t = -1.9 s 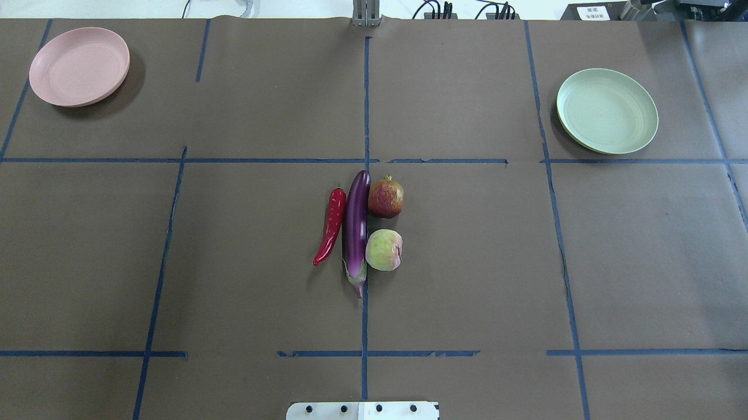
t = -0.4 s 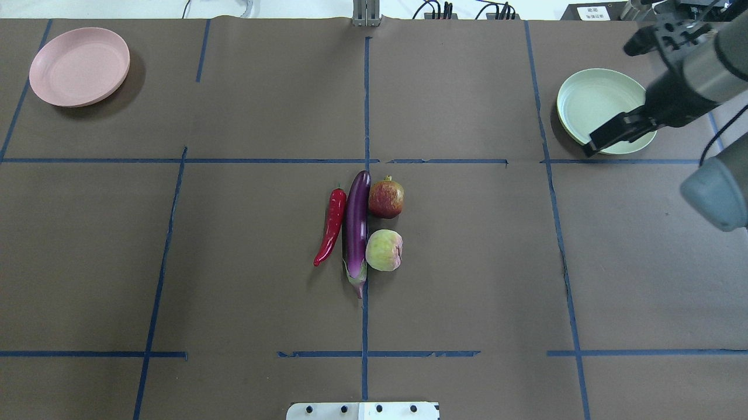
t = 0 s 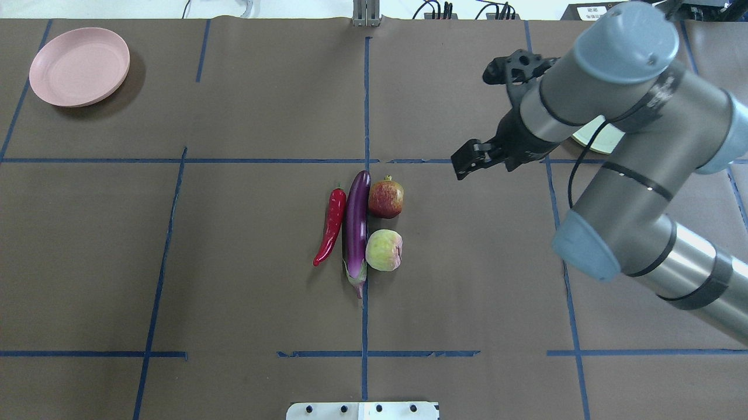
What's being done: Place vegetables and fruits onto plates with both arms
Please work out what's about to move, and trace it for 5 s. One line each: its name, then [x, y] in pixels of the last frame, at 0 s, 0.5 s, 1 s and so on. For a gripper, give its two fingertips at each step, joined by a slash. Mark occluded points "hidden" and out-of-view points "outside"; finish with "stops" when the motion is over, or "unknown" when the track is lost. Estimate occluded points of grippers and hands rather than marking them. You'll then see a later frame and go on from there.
pale green peach: [385, 250] [385, 250] [385, 250] [385, 250] [385, 250] [384, 247] [404, 197] [483, 107] [567, 82] [603, 95] [621, 115]
robot's right gripper: [457, 174]/[503, 167] [365, 201]/[412, 194] [356, 228]/[400, 219] [360, 241]/[404, 230] [361, 248]/[404, 238] [365, 252]/[397, 244] [384, 196]/[419, 189] [464, 104]/[497, 92] [555, 79]/[581, 64] [611, 107]/[633, 91] [617, 124]/[639, 108]

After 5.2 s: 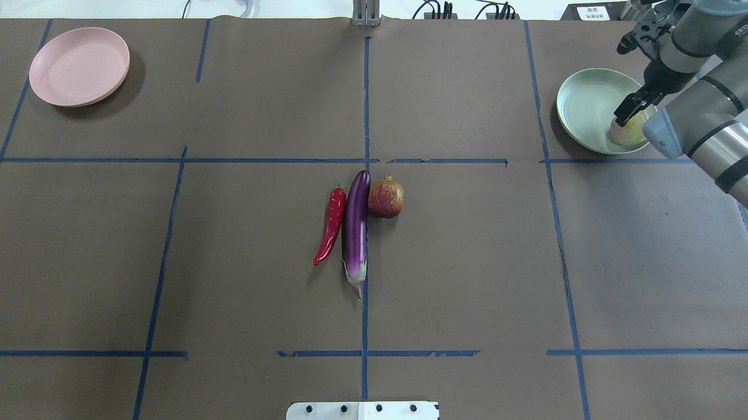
purple eggplant: [356, 231] [356, 231] [356, 231] [356, 231] [356, 231] [356, 231] [356, 231] [356, 231] [323, 203] [257, 138] [151, 67]
robot's left gripper: outside outside outside outside/[37, 148] [170, 185]/[215, 192] [293, 240]/[341, 241] [336, 247]/[379, 246] [340, 248]/[379, 247] [339, 231]/[355, 229] [253, 154]/[268, 150] [138, 72]/[153, 70]
robot's right gripper: [620, 123]/[648, 104] [674, 103]/[710, 90] outside outside outside outside outside outside outside outside outside

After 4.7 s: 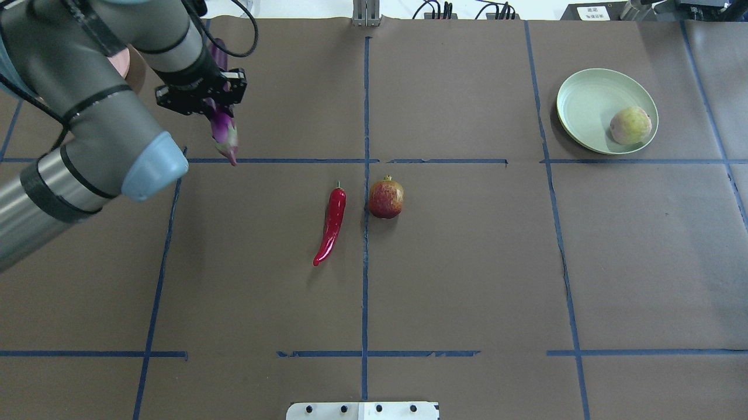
purple eggplant: [221, 99] [110, 48] [86, 53] [72, 63] [61, 72] stops
red pomegranate: [386, 198] [386, 198] [386, 198] [386, 198] [386, 198] [386, 198] [386, 198] [386, 198] [387, 195] [392, 184] [397, 172]
robot's left gripper: [214, 119]/[229, 115] [99, 58]/[114, 57] [50, 70]/[65, 70] [43, 81]/[61, 83] [21, 66]/[63, 68] [13, 60]/[53, 62] [12, 60]/[52, 63] [12, 62]/[51, 65] stops
robot's right gripper: outside outside outside outside [712, 135]/outside [576, 114]/[618, 108] [450, 147]/[495, 143] [383, 170]/[427, 167] [364, 185]/[408, 181] [365, 198]/[407, 193] [370, 190]/[404, 185]

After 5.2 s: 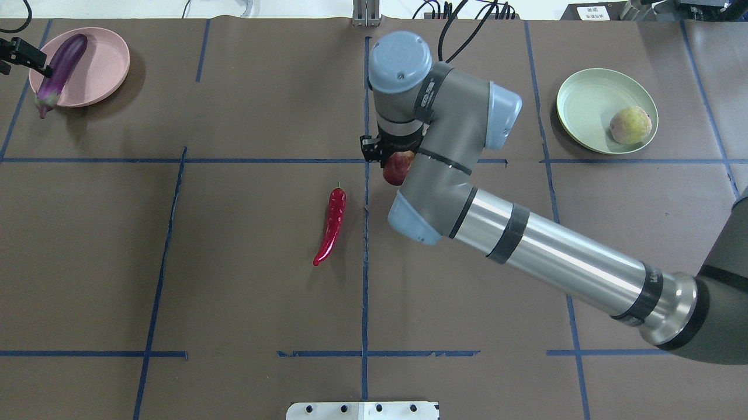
red pomegranate: [400, 167] [492, 117] [565, 85] [590, 92] [596, 99] stops
robot's left gripper: [10, 70]/[49, 74] [13, 72]/[52, 76] [15, 73]/[54, 77] [16, 73]/[55, 76] [17, 70]/[56, 74] [42, 65]/[79, 73] [133, 100]/[167, 107] [213, 132]/[249, 132] [270, 170]/[311, 171] [314, 214]/[356, 217] [315, 221]/[354, 225]
robot's right gripper: [383, 164]/[417, 160] [470, 99]/[503, 90] [553, 83]/[581, 71] [580, 94]/[606, 82] [591, 86]/[626, 73] [643, 50]/[684, 40] [735, 79]/outside outside outside stops

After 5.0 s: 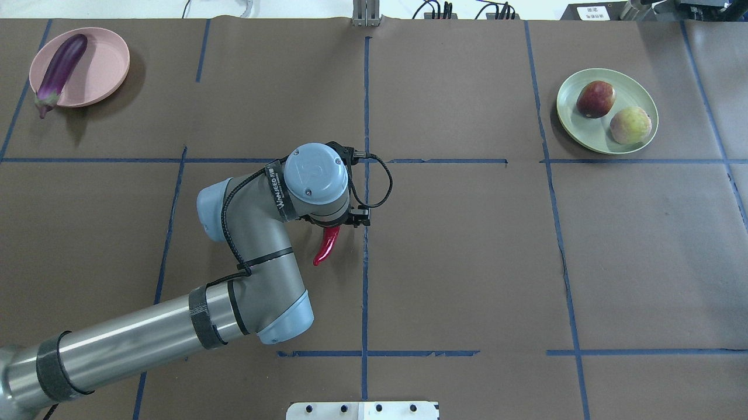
red chili pepper: [332, 225] [325, 205] [310, 179] [194, 73] [103, 57] [90, 61] [89, 68] [89, 73] stops
robot's left gripper: [315, 221]/[354, 225] [321, 221]/[346, 224] [306, 175]/[320, 175] [192, 79]/[206, 78] [93, 53]/[107, 55] [73, 62]/[93, 66] [52, 52]/[93, 63] outside/[38, 59] outside outside outside

